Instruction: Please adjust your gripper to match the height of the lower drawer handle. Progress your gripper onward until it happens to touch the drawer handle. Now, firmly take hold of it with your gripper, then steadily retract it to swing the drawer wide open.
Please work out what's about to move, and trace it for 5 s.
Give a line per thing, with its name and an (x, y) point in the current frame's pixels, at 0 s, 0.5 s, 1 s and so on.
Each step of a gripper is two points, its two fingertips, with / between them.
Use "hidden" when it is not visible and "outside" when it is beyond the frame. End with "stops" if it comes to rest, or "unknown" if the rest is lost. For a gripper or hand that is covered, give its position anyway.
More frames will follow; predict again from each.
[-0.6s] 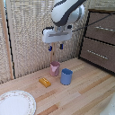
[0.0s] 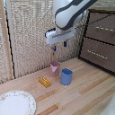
gripper: (65, 46)/(56, 49) (70, 44)/(62, 49) (75, 44)/(68, 50) (79, 45)/(72, 53) (83, 47)/(78, 55) (87, 50)/(83, 59) (91, 51)/(88, 59) (96, 50)/(93, 58) (99, 49)/(96, 57) (101, 52)/(98, 58) (98, 55)/(97, 56)

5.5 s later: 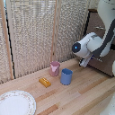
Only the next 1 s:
brown fabric drawer with metal handle: (97, 57) (95, 58) (93, 59)
gripper: (93, 56)/(93, 57) (90, 58)/(89, 59) (86, 59)/(85, 60)

